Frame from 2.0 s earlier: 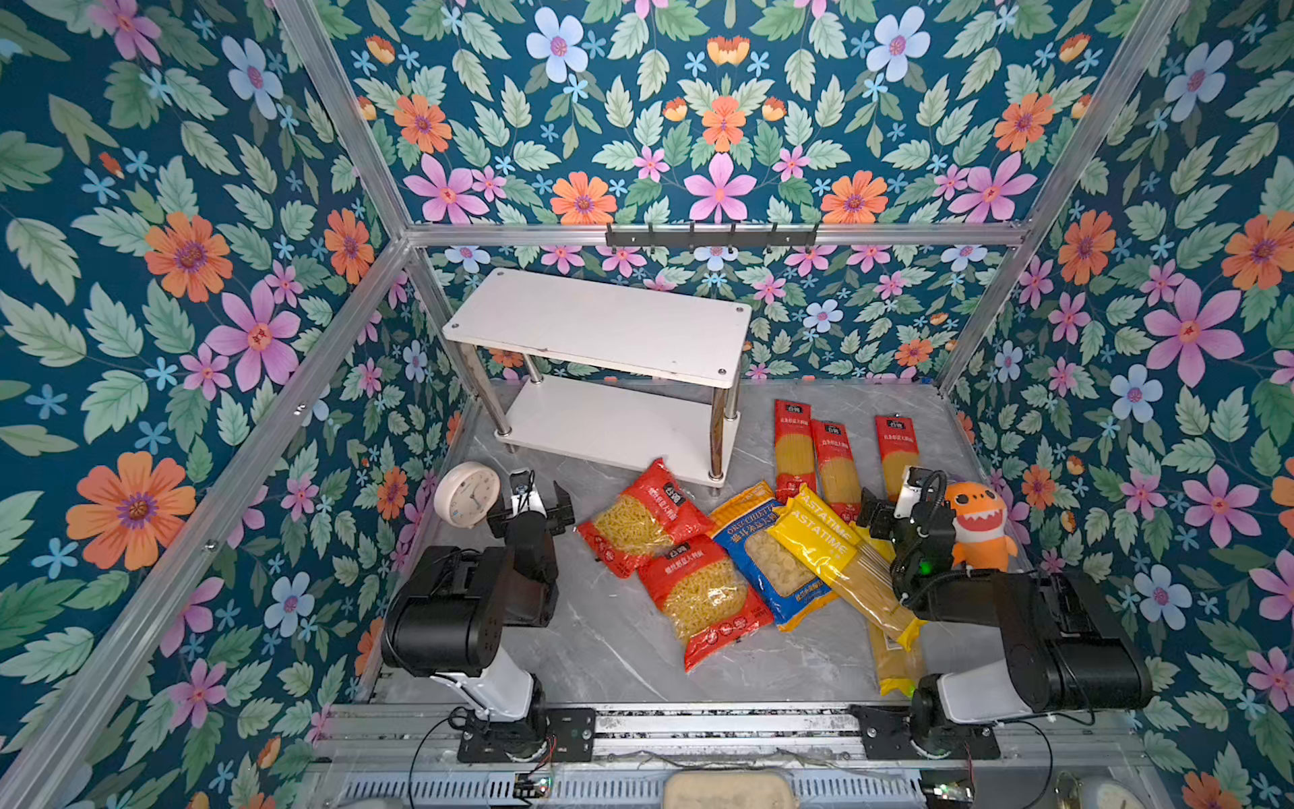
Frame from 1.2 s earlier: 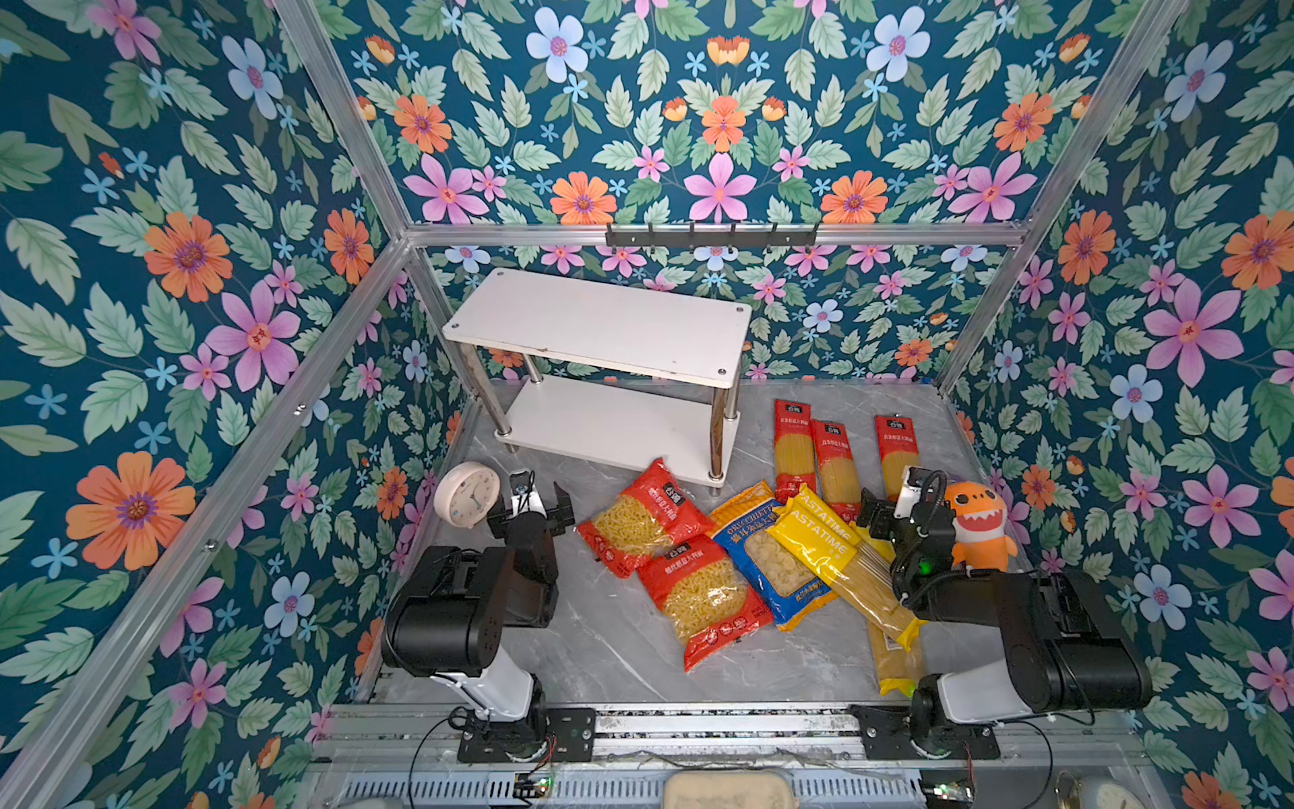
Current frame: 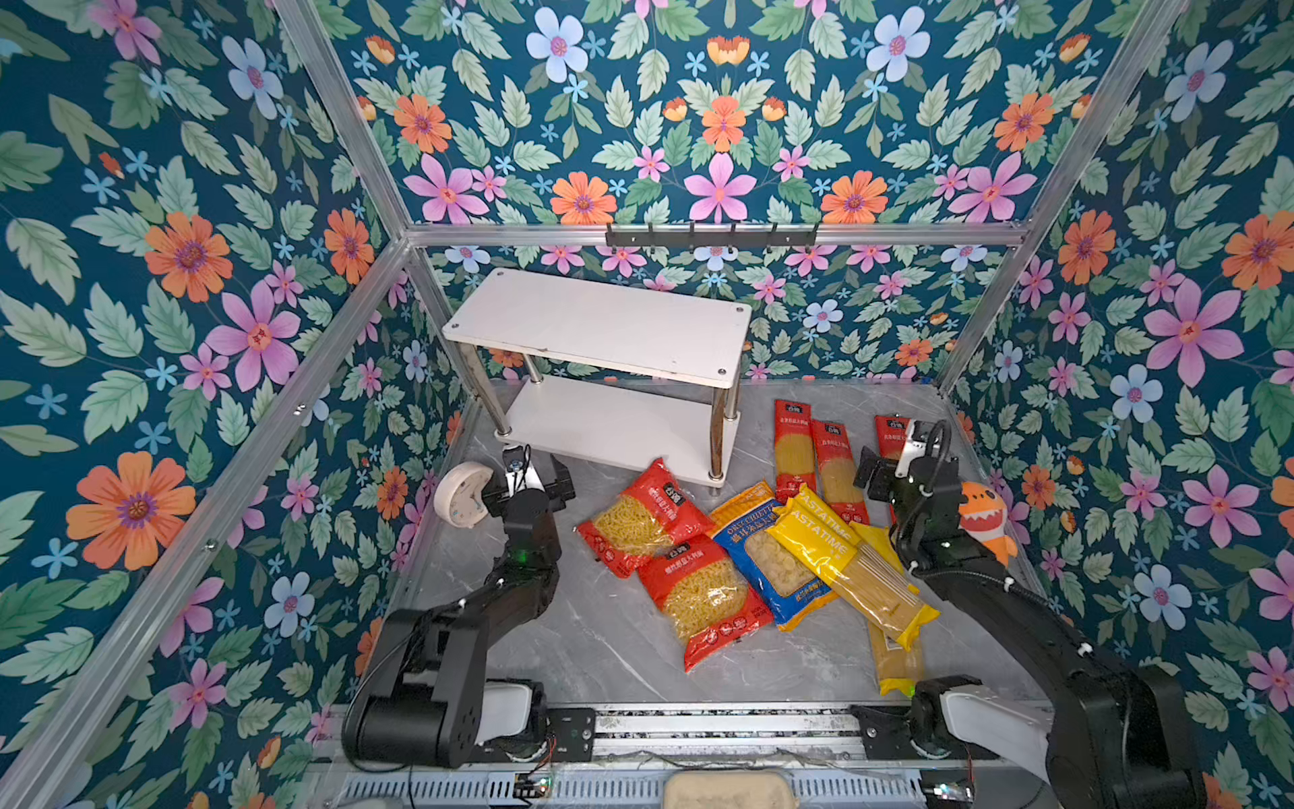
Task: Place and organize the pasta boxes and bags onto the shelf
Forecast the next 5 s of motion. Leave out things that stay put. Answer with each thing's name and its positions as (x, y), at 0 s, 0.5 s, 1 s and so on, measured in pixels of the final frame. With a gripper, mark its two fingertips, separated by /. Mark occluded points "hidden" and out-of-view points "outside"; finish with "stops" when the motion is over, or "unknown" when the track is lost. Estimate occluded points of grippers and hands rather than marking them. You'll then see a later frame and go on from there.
yellow spaghetti bag: (851, 566) (851, 566) (851, 566) (846, 572) (840, 577) (821, 582) (805, 584) (797, 580) (803, 582) (794, 582) (778, 566)
robot's left gripper: (498, 473)/(549, 459) (519, 473)/(565, 455) (617, 493)/(653, 491) (690, 502)/(724, 506) (738, 525)/(771, 535) (754, 530)/(778, 537) (734, 509)/(753, 513) (717, 506)/(736, 509) (728, 529)/(743, 530) (743, 522)/(752, 523) (725, 500)/(737, 501)
robot's right gripper: (865, 451)/(918, 460) (818, 502)/(848, 521) (818, 532)/(857, 543) (847, 535)/(890, 554) (825, 552)/(861, 569) (797, 563)/(823, 579) (793, 567)/(801, 572) (778, 537)/(783, 544) (778, 551)/(796, 563) (776, 558)/(781, 562) (777, 542)/(778, 543)

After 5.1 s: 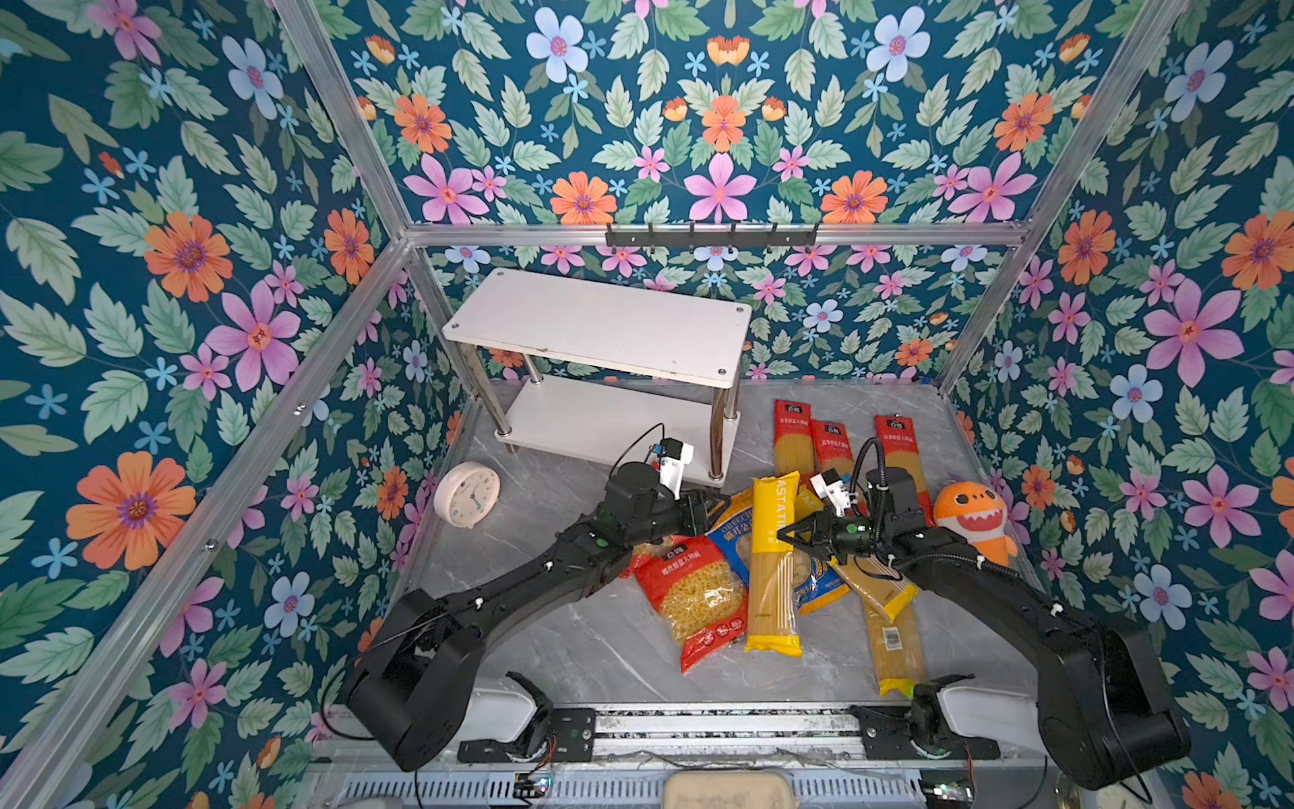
yellow spaghetti bag: (774, 562) (776, 500) (772, 431) (720, 378) (698, 378) (642, 365) (587, 352) (532, 338) (479, 325) (482, 311) (487, 309)
robot's left gripper: (719, 500)/(731, 501) (672, 476)/(693, 472) (652, 462)/(670, 450) (653, 446)/(658, 431) (649, 425)/(650, 417) (633, 416)/(634, 411) (558, 386)/(560, 379) (481, 370)/(482, 363) (439, 355)/(438, 348) (447, 340)/(446, 333) (433, 368)/(432, 335)
robot's right gripper: (777, 535)/(778, 536) (791, 469)/(791, 470) (789, 406)/(789, 407) (735, 357)/(735, 358) (714, 354)/(714, 355) (723, 344)/(722, 362) (755, 383)/(754, 401) (752, 444)/(755, 463) (733, 462)/(737, 481) stops

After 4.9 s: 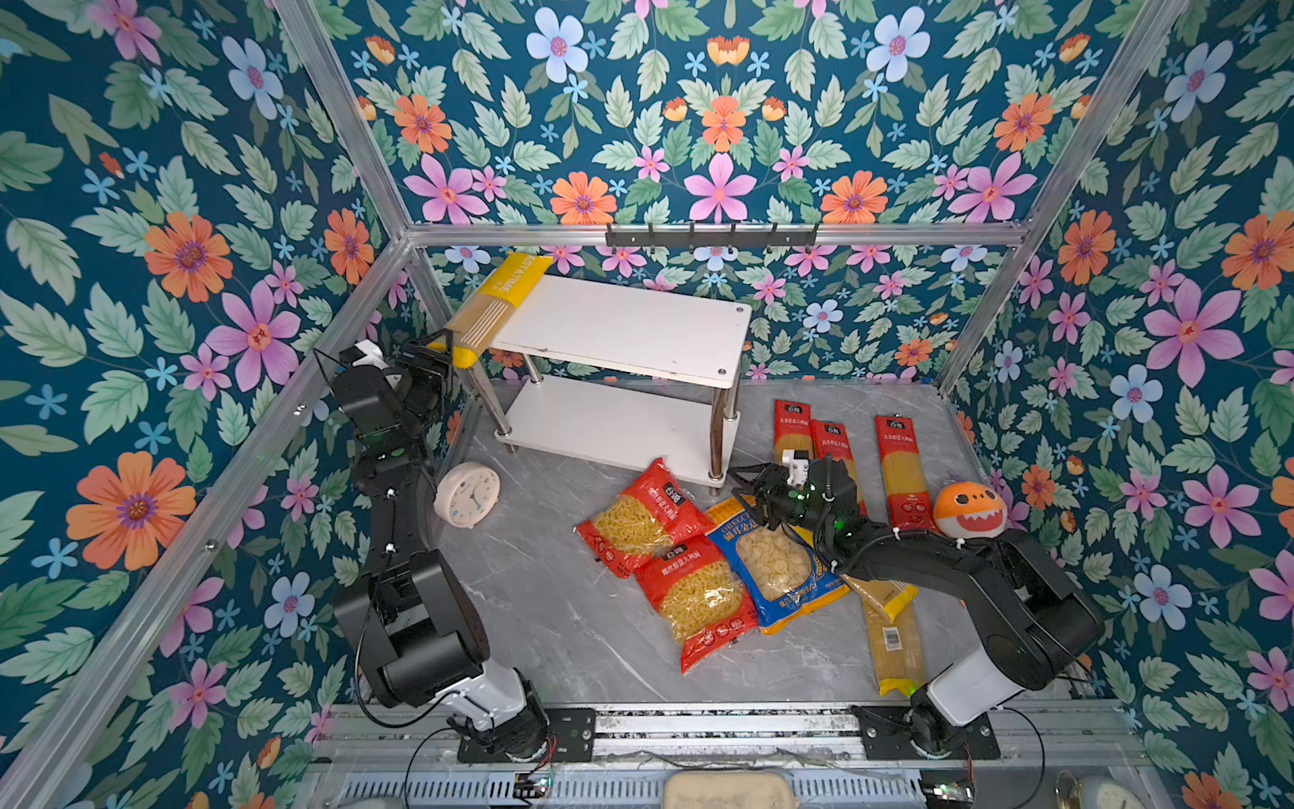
yellow spaghetti bag: (847, 552) (847, 552) (847, 552) (847, 552) (847, 552) (847, 552) (837, 561) (827, 569) (828, 578) (826, 579) (804, 554)
robot's left gripper: (446, 358)/(446, 330) (407, 386)/(408, 350) (448, 361)/(448, 338) (441, 367)/(445, 336) (531, 437)/(556, 415) (622, 523)/(652, 514) (701, 533)/(734, 538) (718, 531)/(749, 536) (751, 538)/(778, 546) (760, 541)/(784, 548) (755, 530)/(779, 537)
robot's right gripper: (729, 471)/(733, 489) (730, 480)/(733, 498) (731, 474)/(734, 493) (752, 469)/(757, 487) (818, 506)/(838, 520) (847, 525)/(873, 545) (831, 549)/(859, 568) (806, 554)/(827, 573) (825, 532)/(843, 551) (812, 536)/(823, 546) (814, 516)/(815, 518)

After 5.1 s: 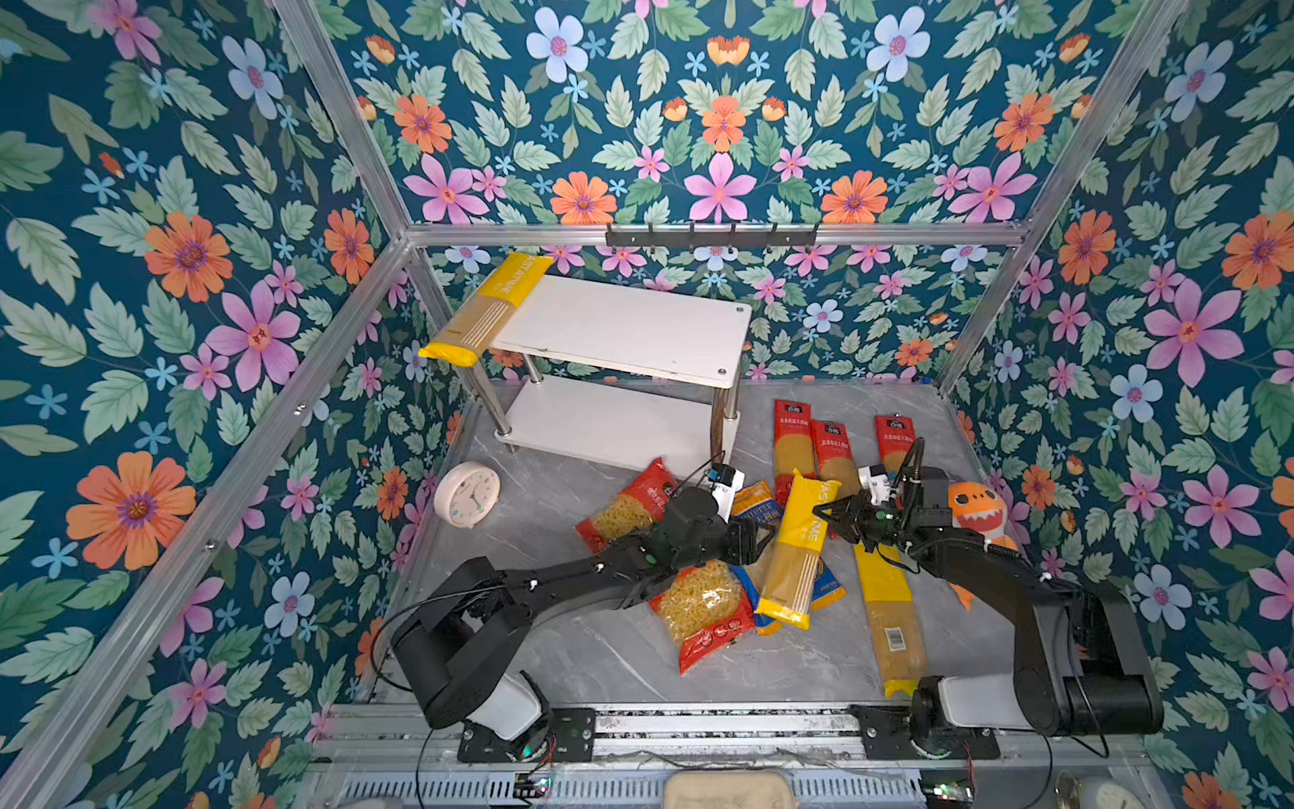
yellow spaghetti bag: (799, 548) (796, 508) (793, 467) (780, 460) (772, 462) (758, 451) (687, 388) (617, 326) (568, 332) stops
robot's left gripper: (750, 525)/(774, 531) (698, 507)/(725, 502) (722, 490)/(737, 484) (732, 482)/(742, 478) (731, 477)/(735, 476) (733, 474)/(736, 472) (713, 428)/(718, 427) (596, 349)/(600, 343) (544, 357)/(545, 350) (527, 381)/(529, 356) (544, 387)/(544, 371)
robot's right gripper: (814, 510)/(815, 513) (835, 446)/(835, 448) (827, 439)/(827, 443) (818, 440)/(818, 444) (807, 442)/(810, 458) (800, 446)/(802, 453) (797, 433)/(798, 445) (778, 444)/(780, 456) (767, 447)/(768, 461) (759, 444)/(760, 457) (753, 444)/(752, 459)

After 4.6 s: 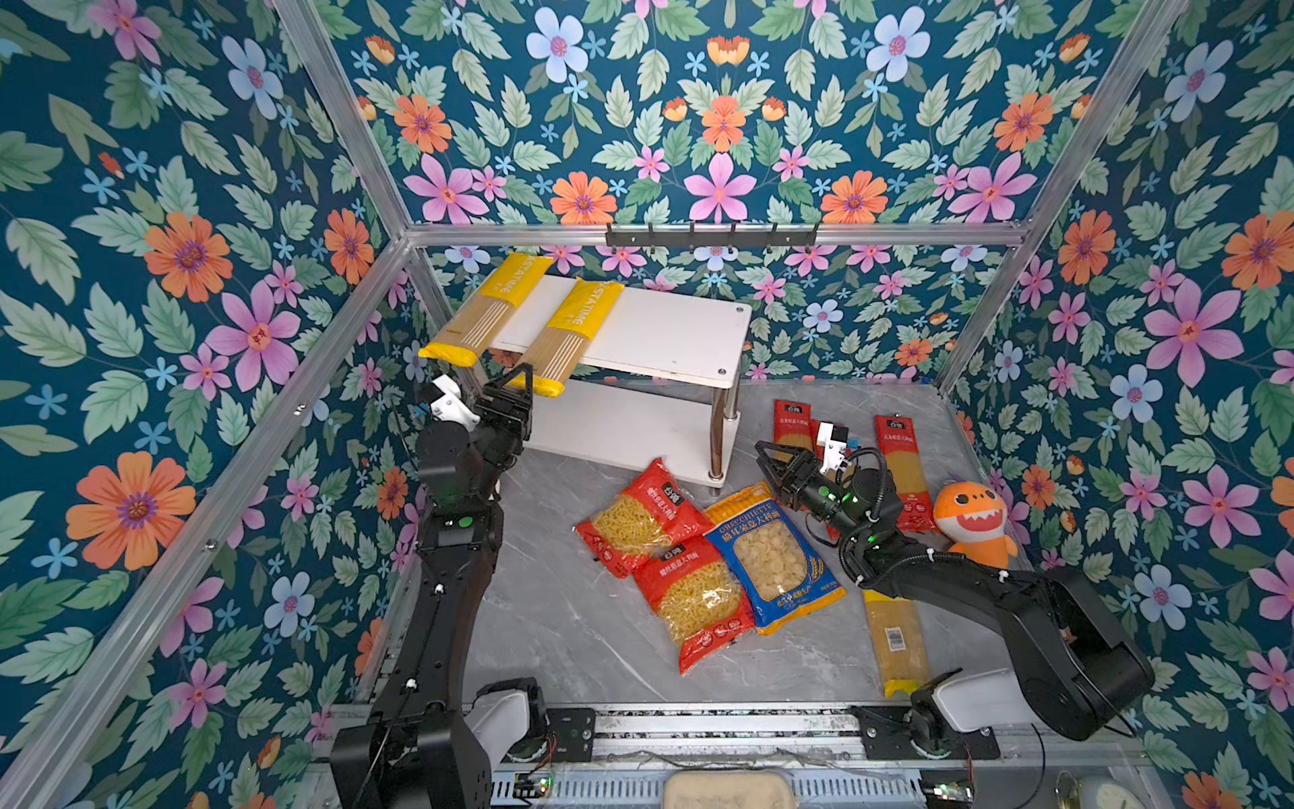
yellow spaghetti bag: (568, 336) (557, 333) (545, 330) (534, 328) stops
robot's left gripper: (528, 388)/(529, 365) (545, 385)/(545, 372) (539, 384)/(538, 379) (515, 371)/(515, 366) (519, 367)/(519, 362) (521, 369)/(520, 358) (517, 387)/(521, 362) (554, 455)/(573, 436) (670, 518)/(697, 514) (748, 532)/(776, 537) (749, 534)/(776, 539)
robot's right gripper: (758, 444)/(759, 458) (753, 446)/(752, 460) (745, 447)/(754, 461) (740, 463)/(754, 474) (704, 466)/(726, 467) (702, 470)/(724, 469) (707, 472)/(730, 471) (745, 485)/(771, 478) (790, 500)/(821, 497) (844, 547)/(877, 549) (849, 553)/(876, 549)

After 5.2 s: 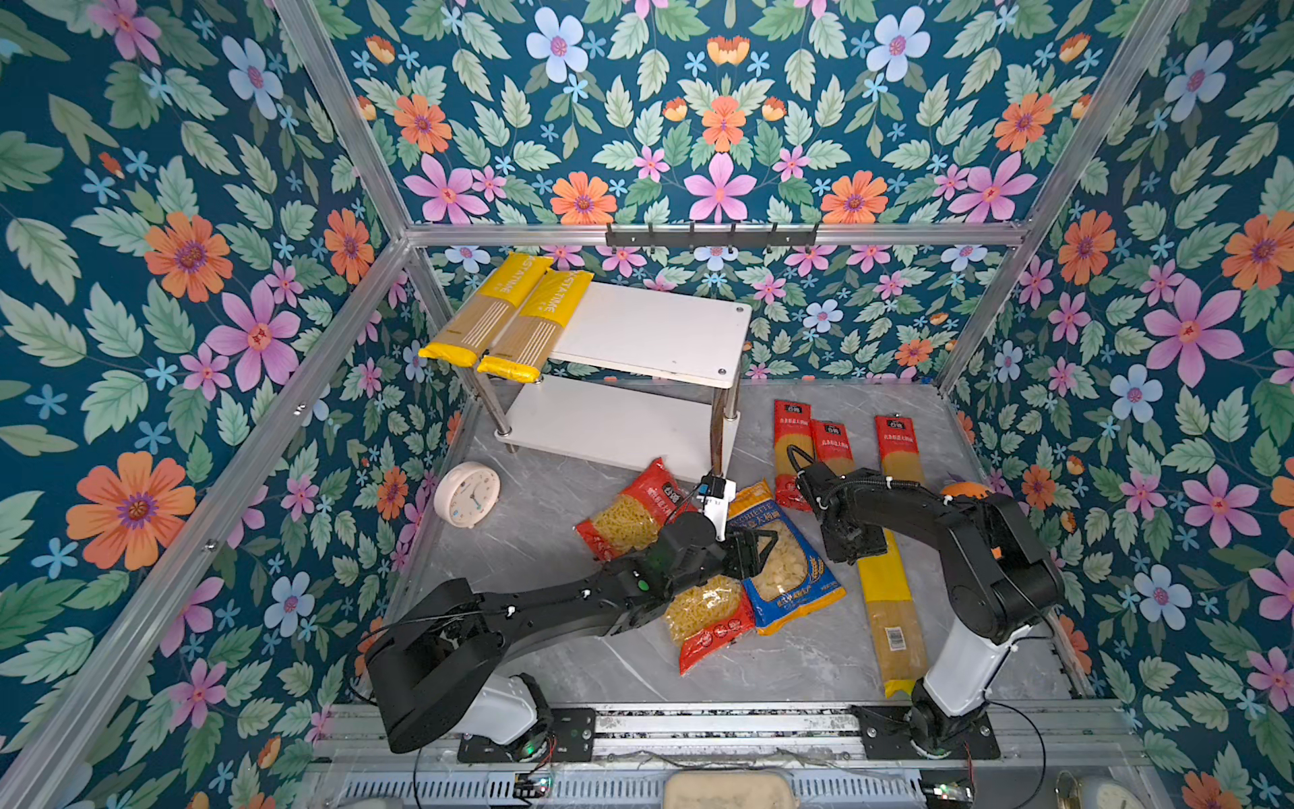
yellow spaghetti bag: (890, 609) (896, 605) (851, 555) (827, 492) (825, 477) (813, 481) (815, 481) (818, 478) (821, 473) (798, 452) (775, 431)
robot's left gripper: (748, 532)/(777, 537) (745, 524)/(774, 529) (738, 523)/(767, 534) (800, 518)/(836, 544) (794, 536)/(807, 545) (775, 531)/(784, 537) (775, 523)/(784, 529) (767, 507)/(787, 523) (694, 495)/(730, 509) (682, 497)/(698, 491) (709, 481)/(710, 477)
robot's right gripper: (851, 556)/(876, 551) (872, 545)/(875, 545) (850, 499)/(853, 499) (835, 459)/(838, 460) (835, 453)/(838, 454) (814, 446)/(852, 471) (806, 459)/(829, 477) (823, 454)/(831, 461) (835, 439)/(842, 445) (815, 404)/(820, 407) (797, 384)/(799, 388)

